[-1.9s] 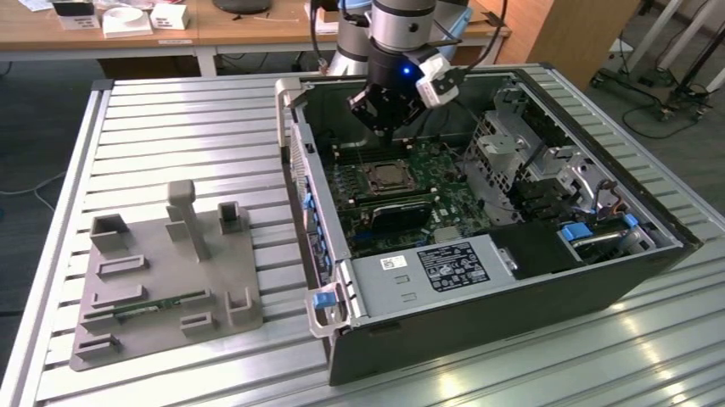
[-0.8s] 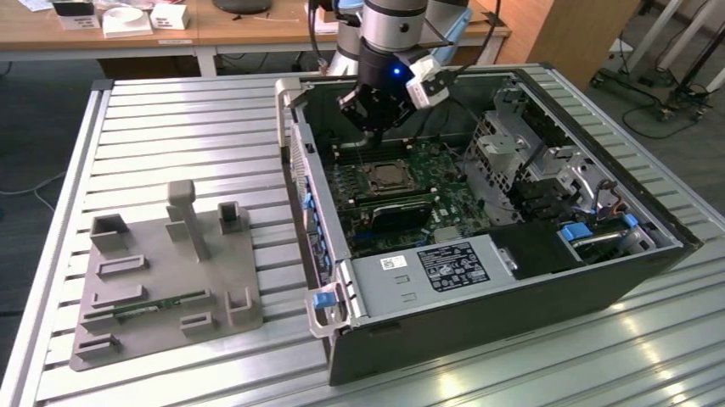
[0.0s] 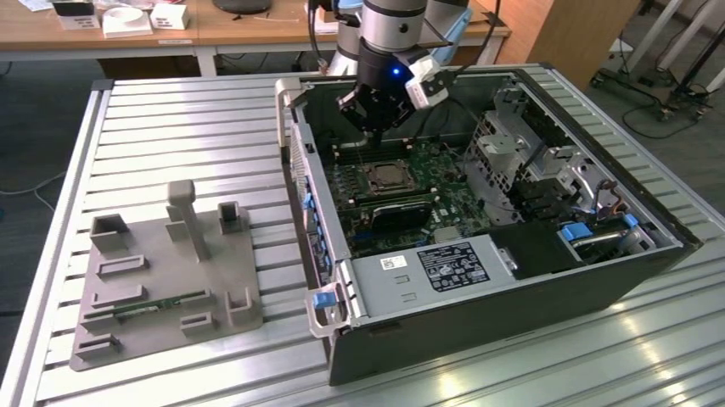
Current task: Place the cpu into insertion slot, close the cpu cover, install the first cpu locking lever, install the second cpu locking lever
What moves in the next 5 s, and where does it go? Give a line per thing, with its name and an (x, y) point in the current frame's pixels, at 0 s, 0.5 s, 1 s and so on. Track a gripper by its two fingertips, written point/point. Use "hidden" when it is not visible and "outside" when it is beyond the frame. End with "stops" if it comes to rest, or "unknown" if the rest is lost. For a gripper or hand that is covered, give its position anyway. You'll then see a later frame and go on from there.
gripper: (375, 145)/(375, 145) (374, 145)/(374, 145) (372, 146)/(372, 146) (368, 146)/(367, 146) (361, 147)/(361, 147) (357, 147)/(357, 147) (354, 145)/(354, 145) (352, 143)/(351, 143) stops

